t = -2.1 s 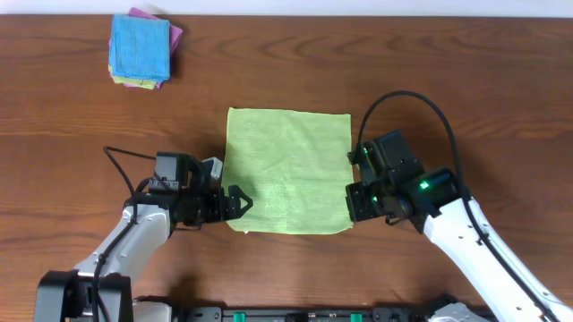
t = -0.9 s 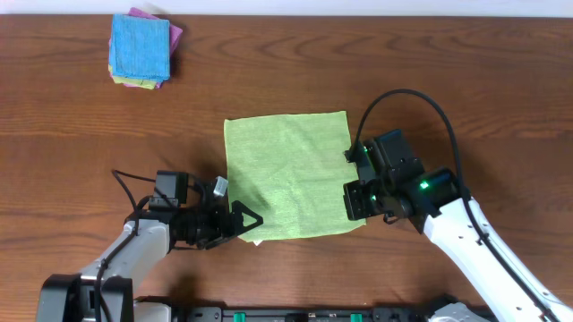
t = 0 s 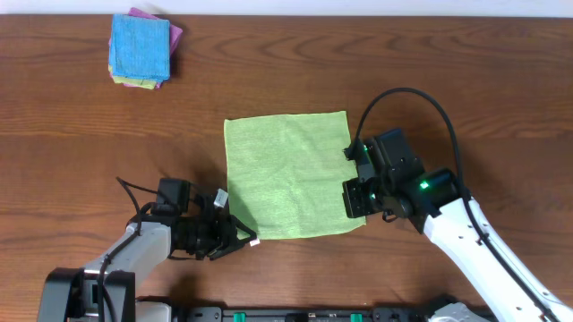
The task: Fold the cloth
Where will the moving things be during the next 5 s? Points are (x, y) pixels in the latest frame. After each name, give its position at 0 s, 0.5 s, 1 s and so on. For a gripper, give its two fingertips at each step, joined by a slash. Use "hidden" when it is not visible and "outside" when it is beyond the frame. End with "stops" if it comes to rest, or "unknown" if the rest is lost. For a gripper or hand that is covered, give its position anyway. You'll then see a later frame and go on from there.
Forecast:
robot's left gripper: (244, 239)/(255, 233) (243, 240)/(250, 236) (239, 241)/(249, 237) (234, 231)/(244, 227) (233, 231)/(244, 227) (239, 229)/(250, 225) (240, 236)/(247, 233) (241, 236)/(242, 236) stops
robot's right gripper: (346, 197)/(346, 197) (346, 197)/(346, 197) (346, 198)/(346, 198) (346, 198)/(346, 198) (345, 196)/(345, 196) (345, 195)/(345, 195) (345, 195)/(345, 195) (349, 207)/(351, 206) (343, 240)/(361, 238) (350, 229)/(366, 231) (356, 232)/(356, 232)

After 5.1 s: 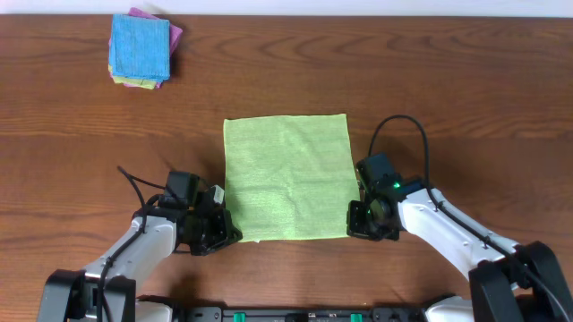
green cloth: (290, 179) (290, 159) (288, 141) (287, 133) (286, 131) (286, 132) (286, 132) (286, 132) (286, 133) (286, 136) (285, 140)
robot's left gripper: (241, 232)/(242, 232) (237, 162)/(238, 162) (240, 130)/(241, 130) (228, 115)/(229, 114) (233, 97)/(233, 97) (229, 130)/(230, 130) (209, 135)/(240, 125) (232, 109)/(232, 109) (238, 130)/(238, 130) (237, 133)/(238, 132) (234, 145)/(235, 144)
robot's right gripper: (356, 233)/(356, 233) (350, 184)/(350, 184) (354, 130)/(354, 130) (345, 110)/(345, 110) (347, 104)/(347, 104) (349, 131)/(349, 131) (354, 135)/(354, 135) (349, 112)/(349, 112) (351, 109)/(351, 109) (339, 136)/(339, 136) (347, 160)/(347, 160)

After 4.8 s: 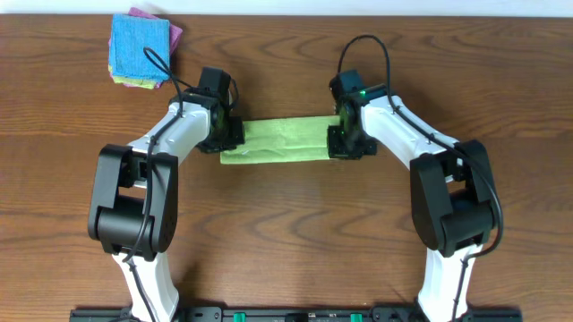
green cloth: (285, 140) (285, 140) (285, 140) (285, 140) (285, 141) (284, 146) (284, 149) (284, 149) (284, 149) (297, 149) (321, 149)
robot's left gripper: (235, 142)/(235, 142) (234, 144)/(235, 144) (234, 144)/(235, 143) (234, 143)/(235, 143) (234, 143)/(235, 143) (233, 148)/(234, 148) (233, 148)/(234, 148) (233, 148)/(234, 148) (234, 148)/(235, 148) (234, 144)/(234, 144) (182, 96)/(183, 96)
robot's right gripper: (343, 157)/(343, 157) (339, 138)/(339, 138) (334, 141)/(341, 140) (335, 142)/(335, 142) (330, 130)/(330, 130) (337, 156)/(337, 156) (344, 126)/(349, 126) (356, 145)/(373, 149) (334, 144)/(350, 151) (335, 150)/(335, 150) (391, 139)/(391, 139)

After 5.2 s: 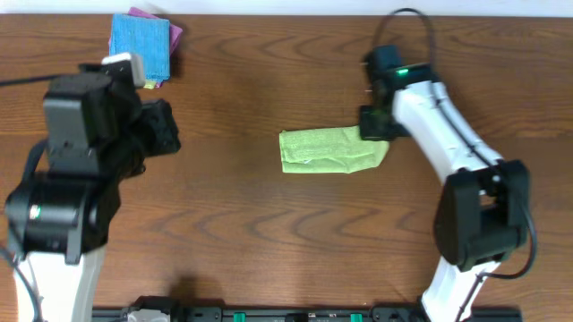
green cloth: (334, 149) (315, 152) (312, 152) (310, 152) (309, 152) (308, 153) (308, 154) (291, 136) (218, 63) (145, 13) (138, 22)
robot's left gripper: (171, 109)/(172, 109) (167, 135)/(168, 135) (164, 126)/(177, 125) (237, 134)/(262, 130) (275, 160)/(295, 151) (278, 159)/(297, 148) (280, 161)/(295, 152) (282, 159)/(282, 158) (186, 7)/(187, 7) (139, 20)/(139, 20) (126, 22)/(126, 21)
robot's right gripper: (372, 136)/(372, 136) (303, 154)/(303, 154) (250, 158)/(269, 155) (362, 110)/(362, 110) (368, 130)/(368, 130) (329, 140)/(329, 140) (324, 141)/(324, 141) (327, 146)/(327, 146) (369, 96)/(369, 96) stops

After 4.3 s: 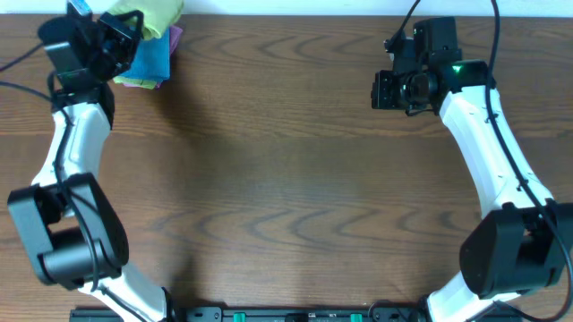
green cloth: (147, 10) (141, 19) (134, 29) (133, 34) stops
robot's left gripper: (142, 19)/(142, 18) (120, 15)/(120, 15) (126, 49)/(132, 33) (109, 66)/(118, 36) (65, 94)/(83, 63) (68, 119)/(112, 103) (139, 206)/(190, 215) (166, 216)/(208, 226) (158, 216)/(202, 223) (155, 193)/(200, 204) (165, 193)/(208, 206)
robot's right gripper: (372, 94)/(372, 94) (372, 93)/(372, 93) (372, 89)/(372, 89) (372, 92)/(372, 92) (370, 100)/(372, 100) (400, 123)/(452, 124) (429, 252)/(488, 246) (423, 259)/(480, 253) stops

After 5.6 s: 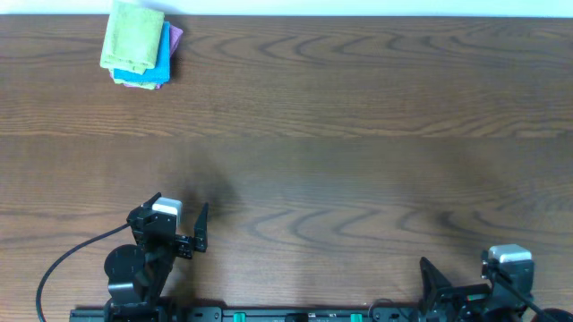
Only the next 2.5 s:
robot's right gripper: (422, 260)/(479, 253) (438, 223)/(500, 221) (408, 210)/(457, 211) (401, 218)/(448, 218) stops

